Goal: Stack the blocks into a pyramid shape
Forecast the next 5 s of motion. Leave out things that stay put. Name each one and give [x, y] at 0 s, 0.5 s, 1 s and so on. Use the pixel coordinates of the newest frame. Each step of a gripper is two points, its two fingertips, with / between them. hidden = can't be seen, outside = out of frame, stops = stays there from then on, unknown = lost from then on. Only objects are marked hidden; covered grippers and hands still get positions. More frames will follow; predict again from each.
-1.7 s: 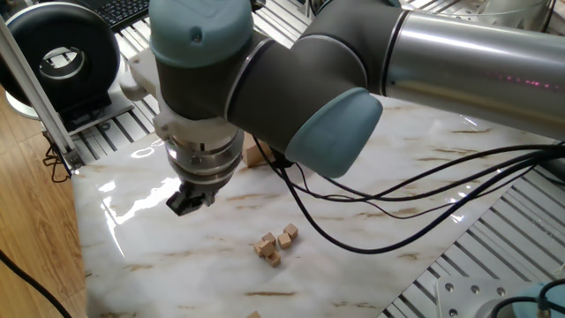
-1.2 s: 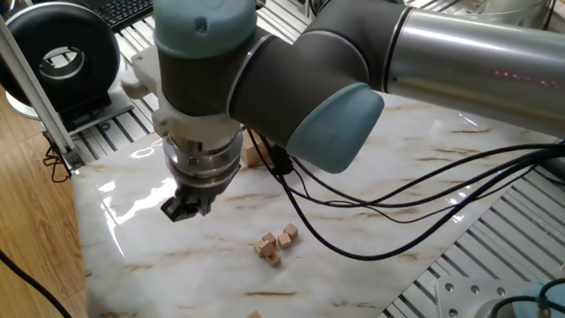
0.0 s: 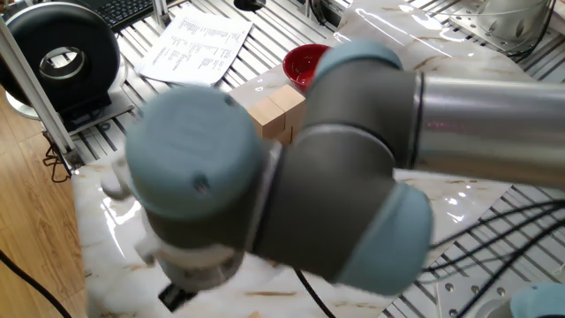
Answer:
gripper: [210, 277]/[210, 277] [217, 296]/[218, 295] [223, 304]/[223, 303] [232, 312]/[232, 311] [239, 306]/[239, 305] [235, 303]/[235, 302] [225, 301]/[226, 300] [240, 300]/[241, 299] outside/[256, 302] outside/[259, 297] outside/[256, 290]

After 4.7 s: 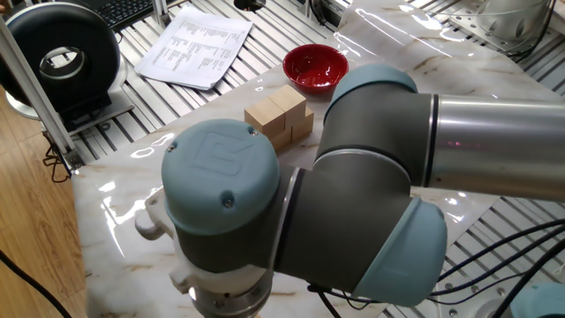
gripper: outside/[259, 293] outside/[254, 287] outside/[243, 296] outside/[249, 294] outside/[255, 287] outside/[255, 290] outside/[252, 294] outside/[253, 295] outside/[255, 296] outside/[254, 298] outside/[251, 304]

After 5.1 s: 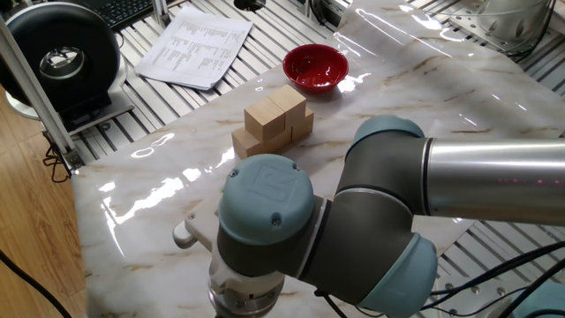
gripper: outside/[251, 305] outside/[260, 307] outside/[276, 315] outside/[279, 310] outside/[278, 312] outside/[283, 316] outside outside outside [249, 296]/[249, 296] [226, 248]/[226, 247]

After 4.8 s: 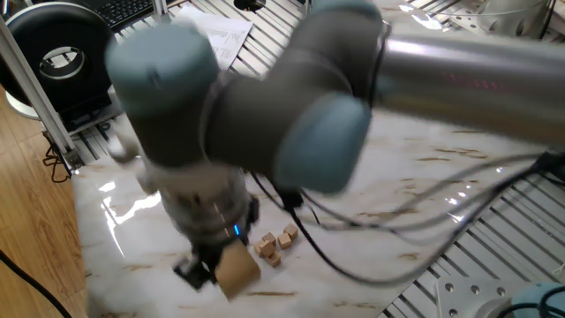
large wooden cube: [235, 269] [225, 243] [214, 228] [201, 221] [189, 214] [186, 191] [199, 153] [208, 134] [210, 127] [209, 121] [206, 116]
gripper: [234, 266]/[234, 266] [219, 231]/[220, 230] [215, 220]/[215, 220] [202, 208]/[203, 207] [186, 206]/[186, 206] [182, 188]/[183, 188] [192, 147]/[193, 147] [201, 129]/[201, 129] [207, 126]/[207, 125] [206, 117]/[206, 116] [201, 111]/[201, 111]

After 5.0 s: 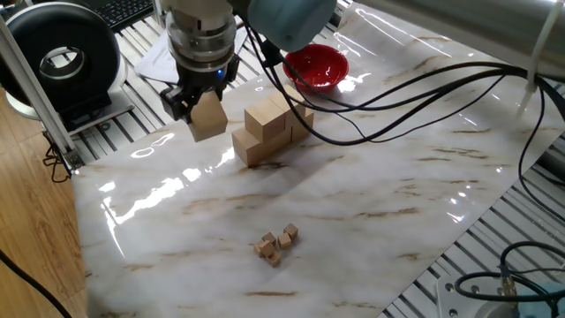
large wooden cube: [206, 116] [201, 114] [198, 110] [200, 97] [204, 81] [213, 66] [231, 48] [240, 46] [254, 41] [267, 52] [286, 64]
gripper: [200, 111]/[201, 111] [195, 110]/[196, 110] [193, 106]/[193, 106] [192, 95]/[192, 95] [196, 77]/[196, 77] [207, 59]/[207, 59] [223, 44]/[224, 44] [234, 41]/[234, 40] [245, 38]/[244, 38] [261, 56]/[260, 56] [277, 67]/[276, 66]

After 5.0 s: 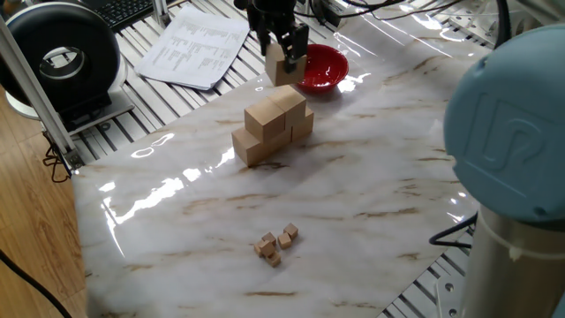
large wooden cube: [286, 64] [282, 65] [278, 66] [274, 66] [271, 68] [271, 73] [270, 78] [272, 83] [272, 87] stops
gripper: [277, 67]/[277, 66] [279, 68]/[279, 67] [272, 65]/[271, 65] [266, 68]/[265, 68] [264, 71]/[264, 71] [264, 77]/[264, 76] [264, 82]/[264, 82] [266, 87]/[266, 87] [268, 90]/[267, 90] stops

